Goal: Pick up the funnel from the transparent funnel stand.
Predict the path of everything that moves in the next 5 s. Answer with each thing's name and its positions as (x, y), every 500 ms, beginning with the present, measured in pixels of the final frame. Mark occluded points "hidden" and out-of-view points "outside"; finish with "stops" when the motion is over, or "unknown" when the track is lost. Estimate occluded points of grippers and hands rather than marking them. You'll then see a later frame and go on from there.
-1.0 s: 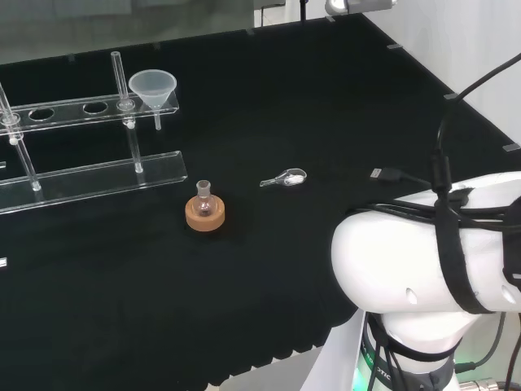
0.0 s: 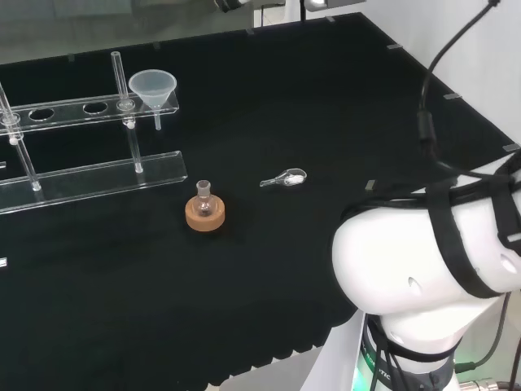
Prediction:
robot's hand: outside outside outside outside (146, 16) (154, 30) (145, 34) (147, 55) (144, 71) (141, 81) (140, 83)

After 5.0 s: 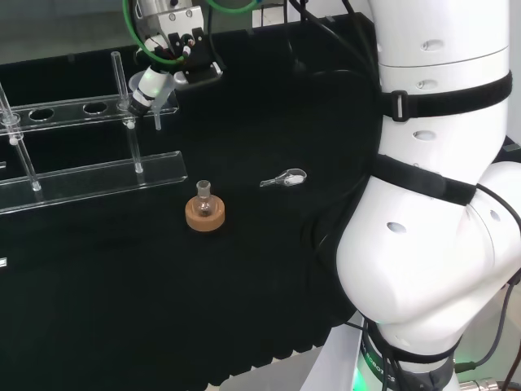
translucent plastic funnel: (153, 90) (153, 90) (153, 90) (153, 90) (153, 90) (153, 89) (153, 89) (155, 77) (155, 63) (147, 39) (143, 28)
robot's hand: (140, 83) (139, 83) (147, 84) (149, 89) (149, 91) (150, 94) (152, 93) (156, 87) (153, 68) (140, 44) (138, 35)

